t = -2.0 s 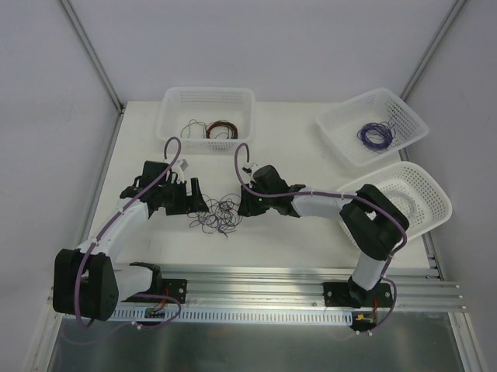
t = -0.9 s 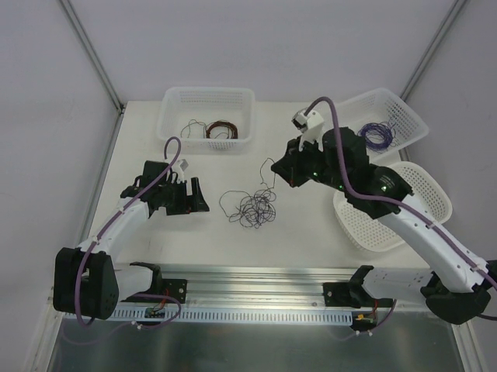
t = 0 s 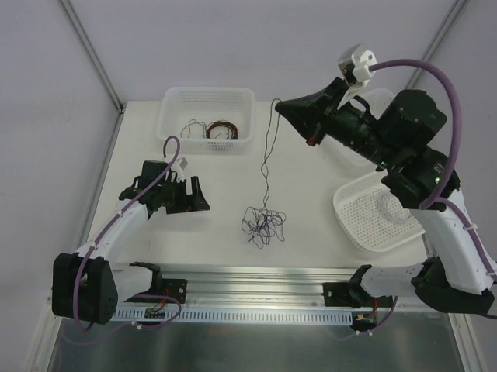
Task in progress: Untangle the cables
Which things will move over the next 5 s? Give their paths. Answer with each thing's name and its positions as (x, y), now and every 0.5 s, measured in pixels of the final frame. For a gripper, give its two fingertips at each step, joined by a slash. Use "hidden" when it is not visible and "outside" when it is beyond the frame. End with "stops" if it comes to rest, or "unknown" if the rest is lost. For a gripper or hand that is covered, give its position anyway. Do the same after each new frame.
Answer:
thin purple cable: (264, 225) (264, 190) (269, 208) (269, 208) (269, 206) (269, 205) (264, 203) (252, 211) (265, 210) (272, 212) (278, 213)
thin brown cable: (267, 172) (267, 156) (256, 198) (254, 199) (253, 196) (251, 193) (246, 191) (237, 189) (214, 165) (204, 153) (196, 142)
thin brown cable: (263, 223) (263, 189) (265, 205) (265, 205) (264, 204) (264, 203) (260, 202) (249, 208) (259, 208) (265, 209) (270, 210)
thin white cable: (264, 225) (264, 191) (267, 207) (267, 207) (267, 206) (267, 205) (264, 204) (251, 210) (263, 209) (269, 211) (275, 213)
robot's left gripper: (190, 209)/(209, 206) (190, 208)/(209, 206) (203, 199)/(222, 205) (233, 188)/(248, 206) (252, 180)/(263, 193) (251, 177)/(252, 178) (235, 175)/(236, 176) (230, 172)/(231, 172) (194, 135)/(195, 136) (146, 112)/(147, 112) (161, 112)/(162, 112)
robot's right gripper: (279, 104)/(279, 104) (287, 101)/(287, 101) (263, 172)/(263, 172) (259, 176)/(259, 176) (257, 181)/(257, 181) (262, 194)/(274, 181) (275, 204)/(293, 195) (258, 211)/(273, 208) (275, 208)/(276, 208) (294, 209)/(294, 210) (293, 212)/(305, 212)

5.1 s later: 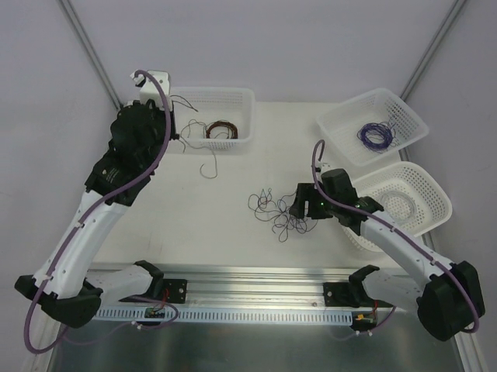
thin purple cable: (280, 214) (280, 214) (280, 214) (280, 214) (281, 214) (284, 215) (285, 216) (275, 219) (264, 217) (260, 214) (264, 216)
thin brown cable: (194, 139) (185, 87) (202, 101) (197, 115) (194, 124) stops
thin brown cable: (272, 210) (272, 210) (272, 210) (272, 210) (274, 210) (278, 211) (279, 212) (271, 214) (261, 213) (255, 209) (240, 194)
thin white cable: (276, 213) (276, 213) (276, 213) (276, 213) (278, 213) (283, 214) (283, 215) (274, 218) (264, 216) stops
robot's left gripper: (168, 108)/(169, 108) (173, 60)/(174, 60) (185, 83)/(186, 83) (176, 102)/(202, 103) (213, 145)/(240, 148) (261, 213)/(283, 224) (282, 230)/(283, 231) (270, 218)/(271, 218) (257, 208)/(258, 208) (258, 202)/(259, 202) (223, 175)/(223, 175)
robot's right gripper: (290, 211)/(308, 211) (289, 214)/(310, 209) (289, 215)/(310, 209) (288, 216)/(310, 211) (294, 216)/(317, 211) (313, 214)/(339, 215) (316, 215)/(342, 217) (295, 220)/(318, 221) (270, 218)/(288, 217) (260, 223)/(272, 223) (276, 221)/(276, 221)

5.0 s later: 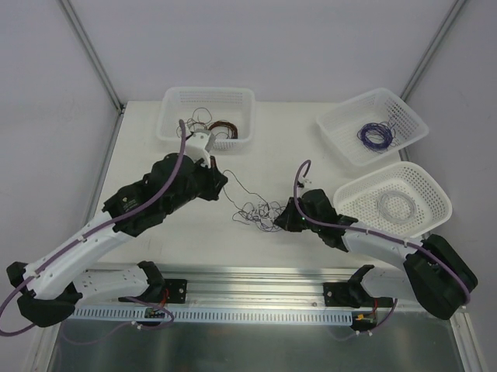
thin brown cable: (242, 197) (203, 157) (189, 133) (175, 121) (160, 112) (175, 94) (197, 97) (205, 121) stops
robot's left gripper: (226, 177)/(227, 178) (179, 132)/(180, 133) (152, 85)/(153, 85) (114, 65)/(115, 65) (105, 70)/(106, 70) (148, 55)/(150, 55) (184, 63)/(186, 64) (178, 117)/(203, 120) (211, 169)/(236, 176) (247, 204)/(265, 214) (265, 209)/(271, 214)
robot's right gripper: (275, 221)/(275, 221) (290, 222)/(290, 222) (293, 224)/(293, 224) (298, 224)/(298, 224) (297, 220)/(307, 220) (288, 213)/(310, 208) (287, 217)/(309, 210) (285, 219)/(306, 212) (284, 217)/(304, 211) (286, 218)/(306, 213) (290, 220)/(310, 214)

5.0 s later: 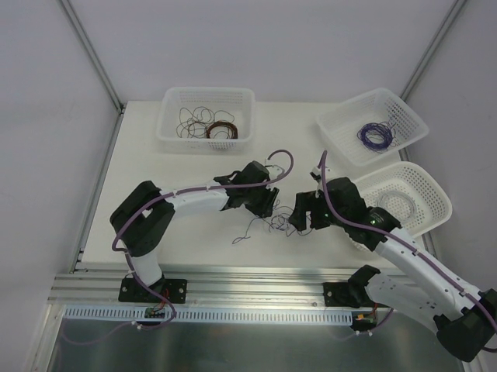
thin white cable: (271, 215) (271, 215) (270, 214) (264, 209) (255, 198) (217, 157) (132, 107) (126, 135) (175, 163) (215, 180) (219, 179)
robot's left gripper: (265, 210)/(272, 214) (264, 214)/(270, 218) (266, 216)/(267, 217) (260, 202)/(260, 202) (250, 185)/(251, 185) (201, 123)/(202, 123) (110, 87)/(111, 87) (96, 84)/(98, 84) (157, 117)/(158, 117) (202, 147)/(202, 147) (204, 151)/(205, 151)
robot's right gripper: (290, 220)/(310, 215) (291, 221)/(311, 216) (291, 222)/(312, 217) (285, 219)/(304, 215) (274, 218)/(291, 216) (274, 225)/(286, 226) (282, 225)/(293, 226) (291, 224)/(303, 226) (280, 213)/(298, 207) (248, 205)/(264, 190) (225, 207)/(234, 196)

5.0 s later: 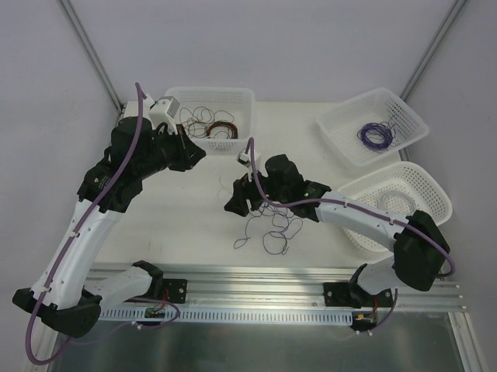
thin white cable: (219, 179) (232, 188) (271, 140) (336, 174) (388, 186) (391, 201) (395, 205) stops
robot's left gripper: (204, 151)/(205, 151) (195, 164)/(200, 164) (181, 160)/(210, 167) (185, 178)/(211, 188) (180, 178)/(207, 187) stops
robot's right gripper: (225, 207)/(234, 197) (239, 194)/(239, 194) (276, 149)/(276, 149) (355, 120)/(355, 120) (400, 138)/(400, 138) (401, 169)/(401, 169) (375, 196)/(375, 196) (361, 185)/(381, 201) (304, 189)/(326, 188) (295, 222)/(310, 219) (293, 224)/(299, 223)

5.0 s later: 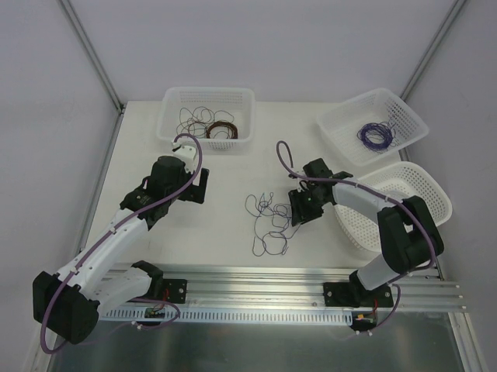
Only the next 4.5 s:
thin purple cable: (273, 222) (269, 213) (267, 203) (271, 210) (266, 208) (263, 206) stops
robot's left gripper: (176, 180)/(204, 188) (176, 180)/(204, 188) (176, 180)/(204, 188) (177, 180)/(205, 188) (180, 181)/(207, 189) (196, 184)/(220, 195) (227, 200)/(245, 216) (245, 200)/(256, 214) (250, 207)/(252, 208) (247, 200)/(247, 201)
robot's right gripper: (293, 224)/(300, 222) (288, 207)/(288, 207) (281, 170)/(281, 170) (295, 203)/(295, 203) (274, 183)/(274, 183) (283, 197)/(283, 197) (271, 179)/(271, 179) (266, 182)/(266, 182) (272, 182)/(272, 182) (281, 196)/(281, 196)

